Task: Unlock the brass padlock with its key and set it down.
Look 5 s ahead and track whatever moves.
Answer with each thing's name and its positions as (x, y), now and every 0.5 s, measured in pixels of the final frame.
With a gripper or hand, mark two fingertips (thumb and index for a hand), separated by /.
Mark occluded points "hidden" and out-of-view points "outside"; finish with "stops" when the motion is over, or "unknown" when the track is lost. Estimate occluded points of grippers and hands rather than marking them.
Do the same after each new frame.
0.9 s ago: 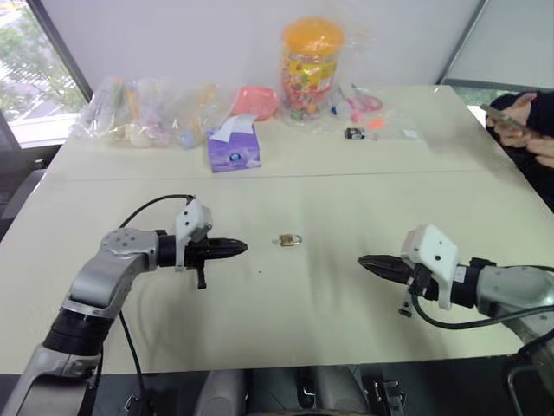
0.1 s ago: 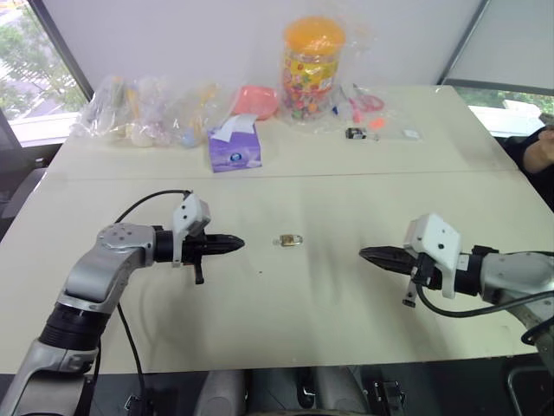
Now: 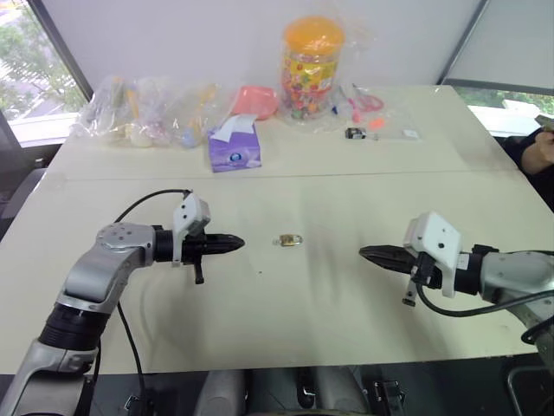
brass padlock: (290, 240) (290, 240) (290, 240) (291, 236) (295, 228) (298, 219) stops
small metal key: (277, 242) (277, 242) (277, 242) (278, 238) (281, 228) (284, 217) (285, 213) stops
left gripper: (245, 244)/(245, 242) (248, 243)/(248, 241) (251, 242)/(251, 240) (256, 238)/(255, 233) (270, 229)/(264, 219) (284, 221)/(273, 204) (290, 217)/(278, 199) (289, 216)/(280, 202) (287, 213)/(284, 208) stops
right gripper: (359, 251)/(359, 253) (329, 253)/(331, 240) (298, 255)/(302, 228) (284, 251)/(289, 225) (289, 232)/(291, 223) (293, 214)/(294, 222) (295, 205)/(295, 220) (294, 205)/(294, 220) (293, 206)/(293, 221) stops

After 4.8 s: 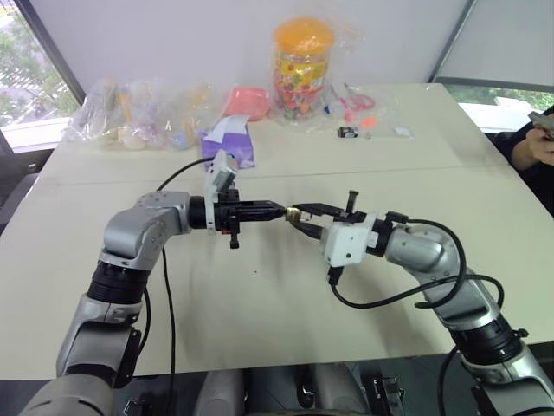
brass padlock: (297, 216) (296, 217) (295, 219) (293, 214) (291, 213) (289, 212) (286, 212) (284, 212) (289, 217) (290, 215) (297, 232)
left gripper: (287, 211)/(286, 209) (286, 213)/(285, 211) (285, 215)/(284, 213) (286, 210)/(284, 207) (292, 210)/(287, 204) (293, 212)/(290, 207) (289, 214)/(286, 210) (286, 215)/(283, 210) (291, 219)/(288, 213) (292, 214)/(289, 209) (301, 231)/(298, 227)
right gripper: (292, 206)/(290, 221) (291, 209)/(289, 225) (291, 211)/(288, 228) (286, 204)/(285, 221) (282, 204)/(283, 220) (280, 204)/(282, 219) (292, 205)/(293, 214) (301, 207)/(301, 210) (293, 215)/(295, 218) (302, 225)/(302, 227) (326, 240)/(327, 242)
human hand on the right: (537, 129)/(547, 134) (537, 130)/(547, 135) (537, 131)/(548, 136) (537, 131)/(548, 136) (537, 132)/(547, 137) (538, 132)/(548, 138) (540, 133)/(550, 139) (543, 135)/(552, 141) (545, 136)/(552, 142) stops

